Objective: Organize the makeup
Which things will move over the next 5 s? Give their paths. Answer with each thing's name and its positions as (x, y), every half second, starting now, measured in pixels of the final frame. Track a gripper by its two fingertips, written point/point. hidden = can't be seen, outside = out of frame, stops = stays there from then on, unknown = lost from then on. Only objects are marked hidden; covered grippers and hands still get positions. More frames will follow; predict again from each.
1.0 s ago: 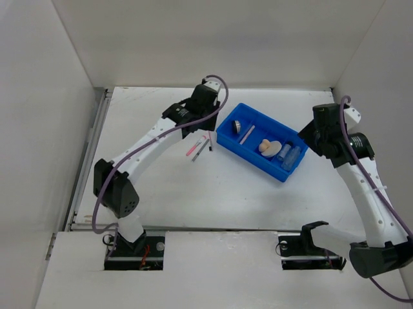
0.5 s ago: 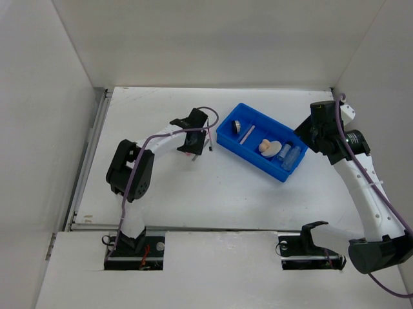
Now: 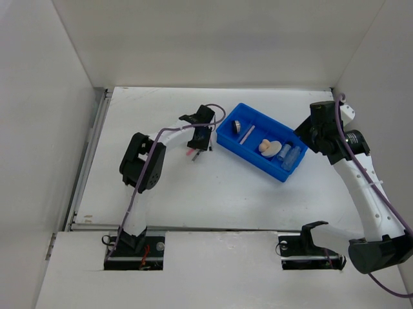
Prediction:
grey makeup pencil: (201, 150) (199, 150) (210, 133) (249, 123) (249, 129) (250, 135) stops
pink makeup brush with pale bristles: (196, 145) (192, 145) (192, 145) (192, 145) (192, 145) (192, 145) (192, 145) (192, 145) (213, 131) (252, 119) (257, 133)
robot's left gripper: (198, 148)/(203, 150) (200, 150)/(200, 151) (215, 122)/(216, 123) (253, 126)/(254, 127) (252, 126)/(268, 132) (207, 110)/(222, 111) (186, 142)/(197, 142) (191, 147)/(193, 147) (210, 121)/(211, 121) (257, 125)/(258, 126) (252, 126)/(267, 132)
robot's right gripper: (299, 131)/(308, 139) (299, 131)/(309, 139) (299, 131)/(309, 140) (304, 130)/(314, 138) (310, 133)/(320, 142) (308, 134)/(317, 142) (305, 132)/(314, 141) (304, 132)/(314, 141) (302, 134)/(312, 143) (302, 136)/(311, 144) (307, 138)/(316, 146)

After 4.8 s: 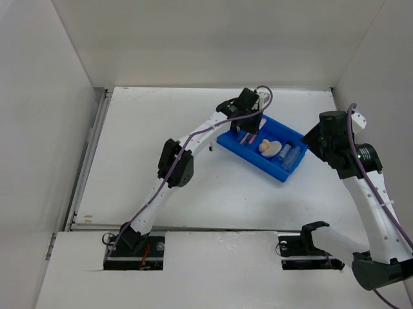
pink makeup brush with pale bristles: (257, 131) (257, 136) (257, 140) (257, 140) (258, 138) stops
thin pink brush with black tip: (210, 139) (210, 139) (210, 139) (210, 139) (210, 139) (210, 139) (208, 139) (199, 143) (235, 126) (255, 122) (257, 131)
robot's left gripper: (257, 132)/(258, 133) (246, 123)/(258, 127) (198, 117)/(207, 115) (201, 144)/(209, 142) (207, 141)/(215, 140) (207, 139)/(214, 138) (208, 141)/(209, 141) (200, 144)/(200, 144) (228, 112)/(229, 113) (257, 128)/(257, 128) (253, 119)/(270, 127)

